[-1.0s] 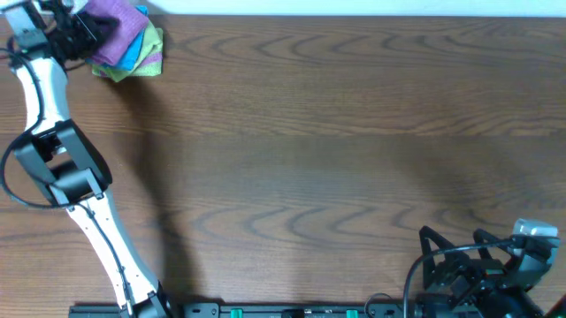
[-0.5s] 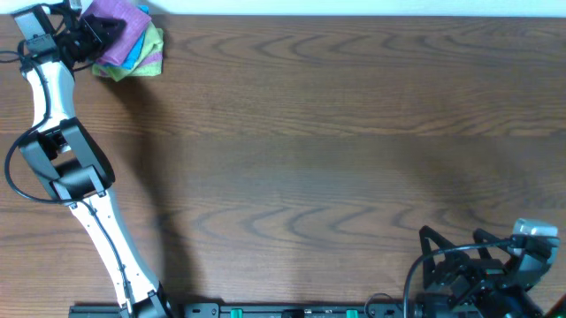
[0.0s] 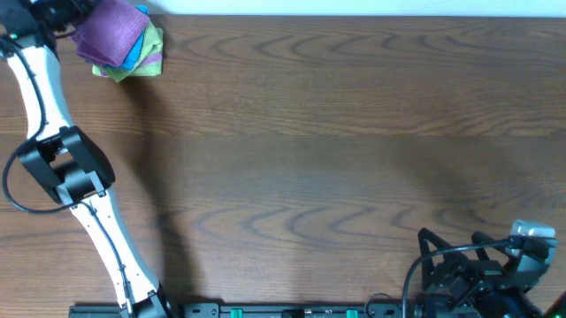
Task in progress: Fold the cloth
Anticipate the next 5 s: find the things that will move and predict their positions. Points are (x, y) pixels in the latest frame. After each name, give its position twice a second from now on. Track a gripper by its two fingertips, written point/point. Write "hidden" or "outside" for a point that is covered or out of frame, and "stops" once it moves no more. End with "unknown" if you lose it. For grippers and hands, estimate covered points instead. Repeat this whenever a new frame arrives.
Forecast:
robot's left gripper: outside (90, 15)/(90, 14) (49, 43)/(51, 43) (100, 197)/(101, 197) (84, 218)/(146, 211) (100, 245)/(157, 233) (90, 183)/(150, 179) (128, 172)/(175, 169) (131, 185)/(174, 177) stops
robot's right gripper: (422, 231)/(471, 233) (438, 229)/(493, 237) (455, 243)/(518, 254) (458, 273)/(526, 266) (453, 269)/(519, 260) stops

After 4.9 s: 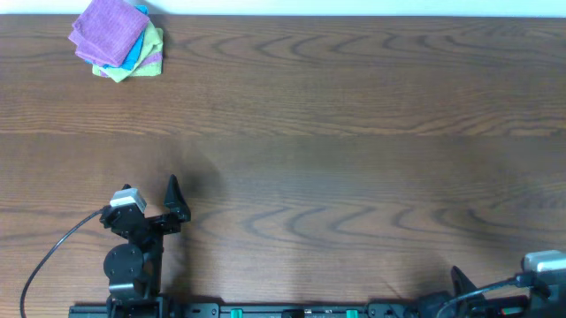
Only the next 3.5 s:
robot's right gripper: (454, 268)/(520, 260) (454, 268)/(520, 260) (454, 268)/(520, 260) (478, 247)/(559, 244) (399, 195)/(452, 184) (390, 201)/(438, 191) stops

